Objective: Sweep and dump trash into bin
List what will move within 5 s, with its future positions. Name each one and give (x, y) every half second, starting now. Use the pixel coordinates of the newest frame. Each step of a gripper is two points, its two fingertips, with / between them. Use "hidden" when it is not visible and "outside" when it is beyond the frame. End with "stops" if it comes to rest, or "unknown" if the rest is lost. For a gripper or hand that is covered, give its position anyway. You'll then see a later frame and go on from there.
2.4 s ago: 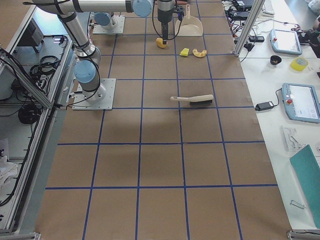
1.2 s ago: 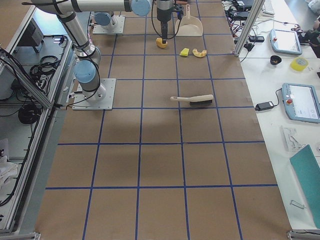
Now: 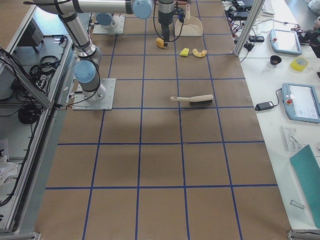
cream hand brush with black bristles: (194, 100) (194, 100) (194, 100) (194, 100) (194, 100) (194, 100) (194, 100) (194, 99) (194, 99) (194, 98) (196, 90)
robot's left gripper: outside outside outside outside (182, 1)/(193, 1) (185, 4)/(195, 5) (183, 5)/(193, 6) (185, 7)/(195, 7) (182, 10)/(192, 11) (183, 12)/(189, 13) (185, 12)/(189, 12)
robot's right gripper: (164, 38)/(166, 47) (173, 54)/(175, 64) (180, 70)/(182, 81) (183, 81)/(187, 91) (179, 91)/(182, 100) (178, 93)/(182, 103) (178, 95)/(181, 103) (178, 97)/(180, 102) (177, 98)/(178, 102) (178, 98)/(178, 101) (181, 95)/(182, 98)

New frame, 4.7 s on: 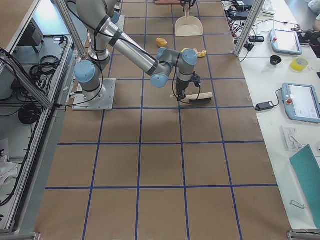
cream hand brush with black bristles: (194, 97) (197, 85) (199, 73) (197, 66) (195, 63) (193, 61) (191, 58) (187, 54) (187, 52) (187, 49) (188, 47)
beige dustpan: (189, 25) (192, 25) (196, 25) (198, 28) (197, 32) (197, 36) (196, 39) (195, 40) stops
yellow sponge piece: (185, 52) hidden hidden (185, 52) (185, 52) (185, 52) (185, 52) (185, 51) (189, 47) (193, 43) (197, 39)
curved croissant piece: (199, 53) (199, 53) (199, 53) (199, 53) (199, 53) (199, 53) (199, 53) (199, 53) (199, 50) (198, 46) (198, 43)
robot's left gripper: (184, 12)/(188, 12) (187, 12)/(190, 12) (190, 10)/(194, 10) (192, 12)/(196, 13) (193, 17)/(197, 17) (192, 21)/(196, 22) (192, 23)/(195, 23) (191, 23)/(195, 23) (191, 23)/(195, 23) stops
robot's right gripper: (178, 98)/(179, 101) (182, 92)/(183, 95) (183, 76)/(184, 79) (180, 65)/(180, 67) (182, 63)/(182, 66) (179, 58)/(179, 61) (175, 55)/(175, 57) (172, 53)/(172, 55) (172, 48)/(172, 50) (172, 44)/(172, 47) (172, 43)/(172, 46)

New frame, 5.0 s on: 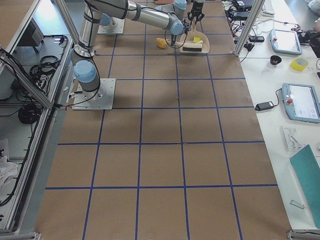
cream hand brush with black bristles: (187, 47) (188, 48) (188, 49) (189, 50) (177, 51) (170, 48) (166, 47) (164, 46) (162, 45) (161, 43) (160, 41)
beige dustpan: (194, 41) (195, 37) (195, 33) (195, 29) (186, 22) (176, 20) (172, 23) (169, 26) (166, 30) (162, 34) (162, 34)
yellow sponge piece: (197, 40) (197, 36) (197, 32) (197, 29) (188, 22) (179, 20) (174, 22) (172, 25) (168, 29) (165, 33) (165, 34)
curved croissant piece: (198, 43) (198, 40) (199, 37) (200, 34) (191, 28) (182, 25) (177, 27) (174, 31) (172, 35) (168, 38) (168, 38)
robot's left gripper: (191, 25)/(194, 26) (190, 28)/(194, 29) (192, 26)/(196, 26) (190, 18)/(194, 18) (183, 10)/(186, 10) (173, 8)/(177, 9) (169, 8)/(173, 8) (165, 14)/(169, 13) (163, 15)/(166, 15) (159, 19)/(163, 19) (159, 21)/(162, 21)
robot's right gripper: (172, 43)/(172, 46) (176, 45)/(175, 47) (179, 48)/(179, 50) (174, 49)/(174, 51) (161, 50)/(161, 52) (154, 46)/(154, 48) (150, 43)/(149, 45) (149, 43)/(149, 45) (146, 41)/(146, 43) (146, 39)/(145, 41) (145, 38)/(144, 40)

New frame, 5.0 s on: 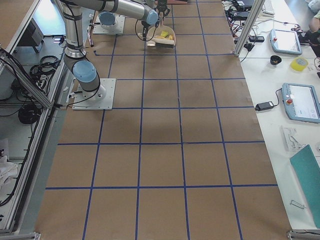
cream hand brush with black bristles: (160, 41) (162, 37) (164, 34) (171, 40) (178, 47) (185, 59) (193, 72) (200, 85) (201, 92) (199, 96) (198, 99)
beige dustpan: (162, 34) (164, 34) (166, 34) (171, 30) (175, 26) (174, 18) (172, 10) (170, 3) hidden hidden hidden
yellow sponge piece: (165, 34) hidden hidden hidden (177, 24) hidden hidden hidden hidden hidden hidden
curved croissant piece: (168, 38) (170, 38) (172, 37) (176, 33) (179, 29) hidden hidden hidden hidden hidden hidden
robot's left gripper: (159, 21)/(162, 21) (161, 21)/(165, 22) (164, 22)/(168, 23) (165, 22)/(169, 23) (169, 16)/(173, 16) (173, 6)/(177, 6) outside outside outside outside outside
robot's right gripper: (145, 38)/(144, 40) (147, 32)/(147, 34) (150, 30)/(149, 32) (153, 31)/(152, 34) (160, 41)/(160, 44) (169, 54)/(169, 57) (179, 73)/(180, 76) (184, 86)/(184, 89) (185, 92)/(185, 95) (182, 97)/(183, 100) (181, 98)/(182, 101)

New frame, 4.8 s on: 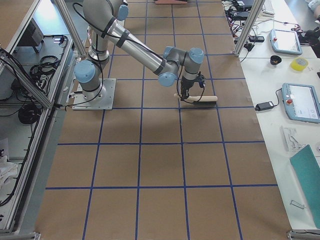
robot's right gripper: (181, 98)/(182, 101) (180, 98)/(180, 101) (178, 98)/(178, 101) (178, 98)/(178, 101) (178, 98)/(178, 101) (178, 98)/(178, 101) (178, 98)/(178, 101) (178, 97)/(179, 101) (179, 96)/(180, 102) (184, 88)/(185, 97) (186, 72)/(188, 82)

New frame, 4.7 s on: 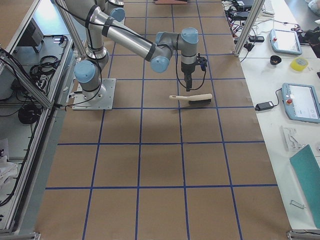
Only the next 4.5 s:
beige dustpan: hidden hidden hidden hidden hidden (201, 8) (196, 15) (192, 23) (190, 25) (189, 25)
robot's left gripper: outside outside outside outside outside outside (192, 3)/(195, 3) (188, 8)/(192, 9) (187, 11)/(191, 11) (186, 11)/(189, 11)
robot's right gripper: (186, 82)/(188, 92) (185, 64)/(187, 73) (182, 47)/(183, 57) (178, 37)/(179, 47) (177, 37)/(179, 47) stops

